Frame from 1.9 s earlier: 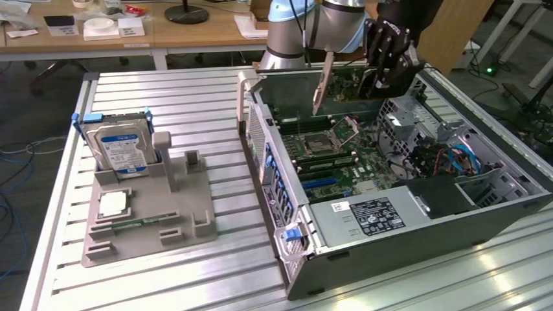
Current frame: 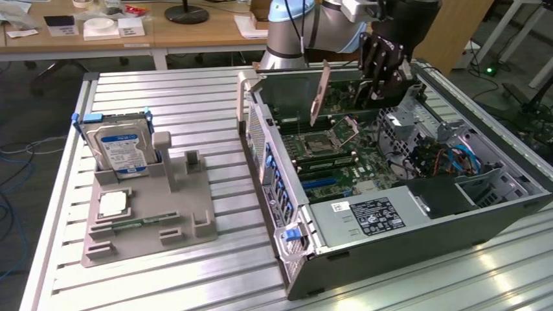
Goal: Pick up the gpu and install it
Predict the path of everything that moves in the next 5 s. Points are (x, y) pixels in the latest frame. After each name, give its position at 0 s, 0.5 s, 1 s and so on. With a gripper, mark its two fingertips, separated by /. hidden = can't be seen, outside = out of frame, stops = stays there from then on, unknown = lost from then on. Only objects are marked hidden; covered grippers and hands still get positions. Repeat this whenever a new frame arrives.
graphics card with metal bracket: (362, 92) (362, 92) (362, 92) (358, 97) (355, 100) (354, 102) (352, 105) (350, 109) (348, 113) (345, 117) (342, 122)
gripper: (362, 100)/(367, 108) (362, 101)/(366, 108) (362, 101)/(366, 108) (357, 104)/(361, 111) (355, 108)/(359, 115) (355, 109)/(359, 116) (353, 111)/(357, 118) (351, 115)/(355, 122) (349, 119)/(353, 126) (346, 123)/(350, 130) (343, 128)/(347, 135)

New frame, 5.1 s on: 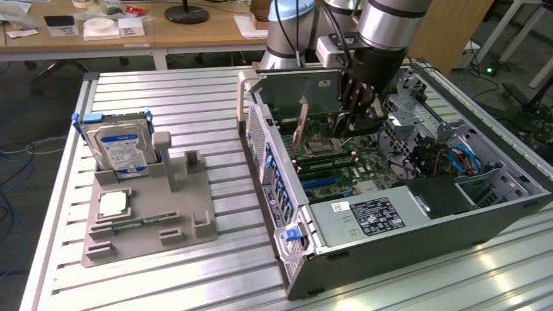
graphics card with metal bracket: (341, 123) (340, 124) (339, 125) (338, 129) (337, 132) (336, 136) (335, 139) (335, 143) (334, 146) (333, 149) (332, 151)
gripper: (342, 128)/(346, 136) (340, 130)/(344, 138) (340, 131)/(344, 138) (337, 134)/(341, 142) (335, 138)/(339, 146) (335, 143)/(338, 150) (334, 146)/(337, 154) (332, 150)/(335, 157) (333, 154)/(336, 161) stops

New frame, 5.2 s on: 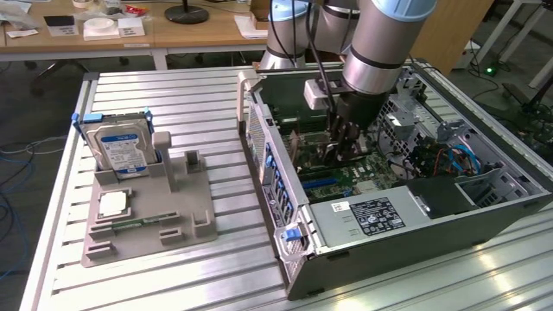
graphics card with metal bracket: (332, 151) (331, 153) (330, 154) (329, 157) (327, 160) (326, 162) (325, 164) stops
gripper: (332, 157)/(335, 164) (331, 159)/(335, 167) (332, 160)/(335, 167) (330, 161)/(333, 169) (329, 164)/(332, 172) (328, 166)/(331, 174) (327, 168)/(330, 175) stops

